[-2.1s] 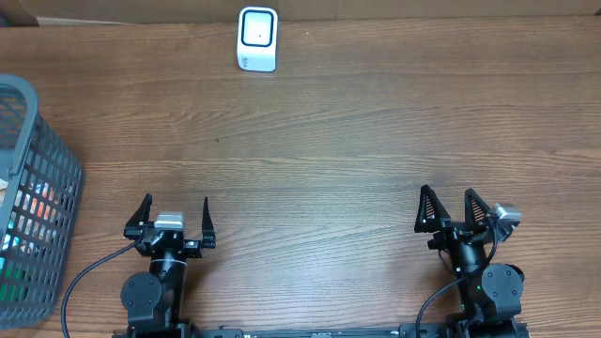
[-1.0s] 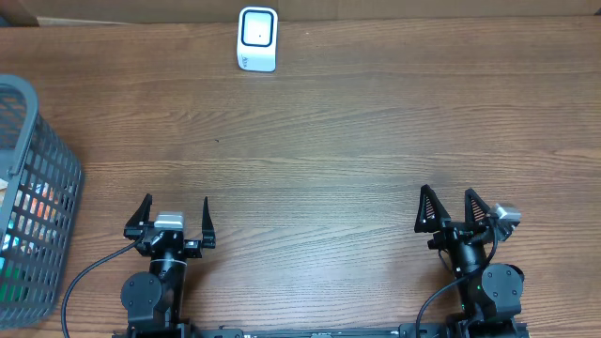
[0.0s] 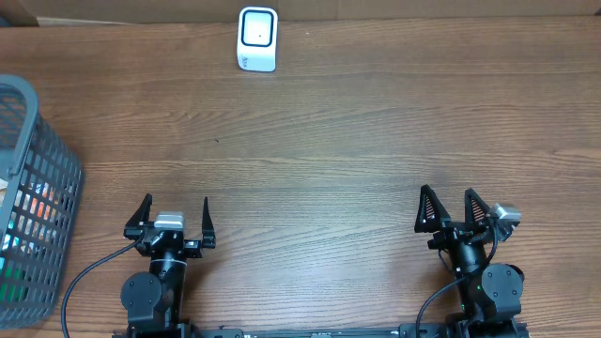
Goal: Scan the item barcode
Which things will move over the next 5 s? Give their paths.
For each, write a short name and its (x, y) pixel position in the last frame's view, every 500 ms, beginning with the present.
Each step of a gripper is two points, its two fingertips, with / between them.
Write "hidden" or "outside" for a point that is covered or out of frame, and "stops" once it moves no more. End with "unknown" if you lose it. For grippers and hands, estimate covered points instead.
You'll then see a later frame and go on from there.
robot's left gripper: (152, 197)/(204, 199) (152, 197)/(204, 199) (149, 194)/(203, 196) (153, 196)/(205, 198) (147, 166)/(202, 172) (141, 116)/(197, 120) (15, 137)/(68, 95) outside outside outside outside/(15, 260)

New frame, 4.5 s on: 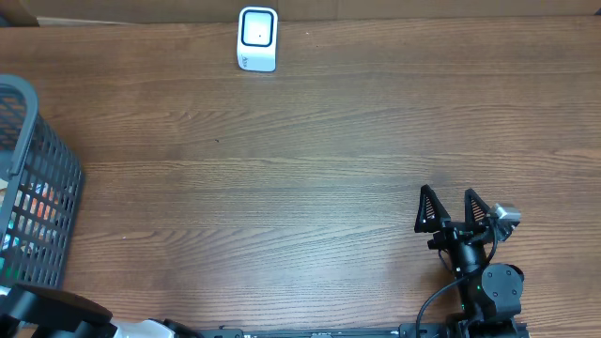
green-lidded jar: (11, 282) hidden hidden hidden hidden hidden hidden hidden (205, 124) (260, 158) (262, 175)
robot's left gripper: outside outside/(14, 260) outside/(15, 263) (4, 317)/(21, 265) (11, 307)/(22, 272) outside outside (66, 105)/(98, 78) (175, 130)/(208, 117) (238, 155)/(267, 148) (245, 170)/(272, 165)

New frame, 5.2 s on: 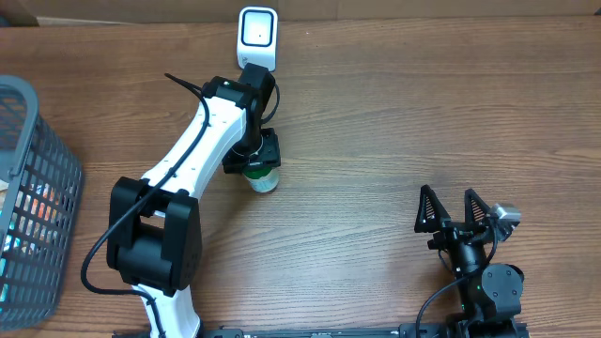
green-lidded jar: (261, 176) (256, 168) (254, 164) stops
robot's left gripper: (244, 171)/(271, 166) (242, 164)/(269, 160) (232, 175)/(273, 170) (226, 119)/(275, 111) (91, 84)/(142, 49) outside outside outside/(11, 181) (2, 224)/(32, 189) (13, 218)/(42, 187) (45, 201)/(49, 198)

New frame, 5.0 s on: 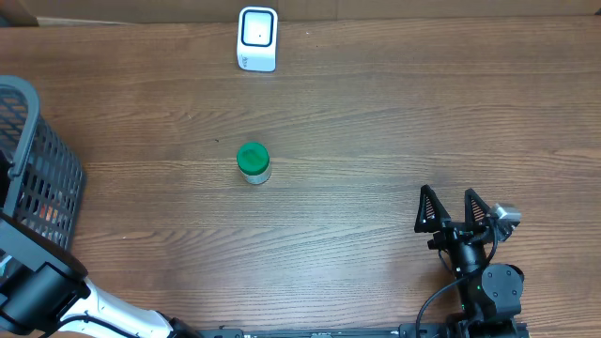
orange tissue pack: (41, 206) (2, 192) (22, 133) (75, 110) (180, 162) (208, 189) stops
robot's left gripper: (45, 201)/(49, 198) (2, 177)/(4, 175) outside (83, 89)/(86, 87) (186, 155)/(189, 154) (199, 187)/(221, 181) (174, 140)/(221, 125) (61, 46)/(126, 21) outside outside outside

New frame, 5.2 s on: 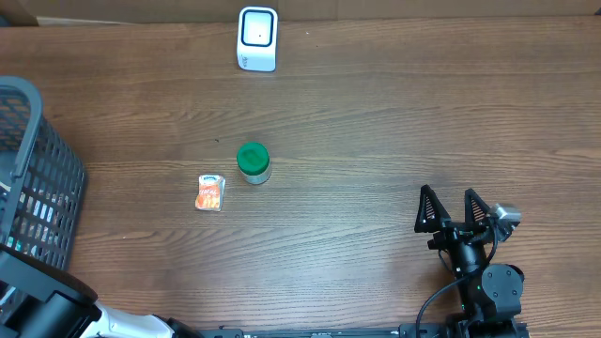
teal tissue pack: (19, 247) (19, 247) (19, 247) (19, 247) hidden hidden (86, 92) (263, 122) (291, 177) (282, 179) (282, 179)
robot's left gripper: outside/(11, 214) outside/(14, 220) outside/(14, 224) outside/(14, 233) outside outside (97, 96)/(102, 93) (278, 121)/(283, 122) (278, 157)/(321, 159) (278, 134)/(327, 135) (236, 97)/(291, 92)

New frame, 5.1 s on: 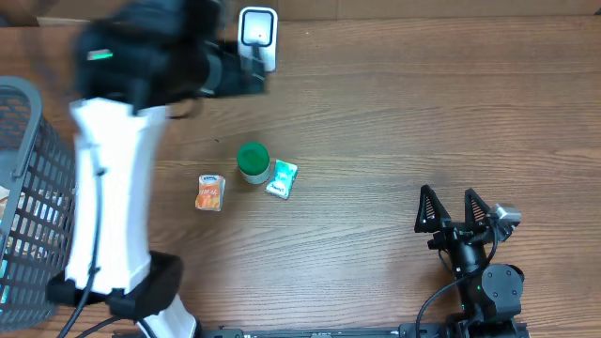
robot's left gripper: (204, 80)/(261, 71) outside/(40, 33) outside outside (9, 241)/(31, 196) (14, 250)/(33, 205) (24, 239)/(34, 216) (11, 235)/(21, 213) outside outside outside

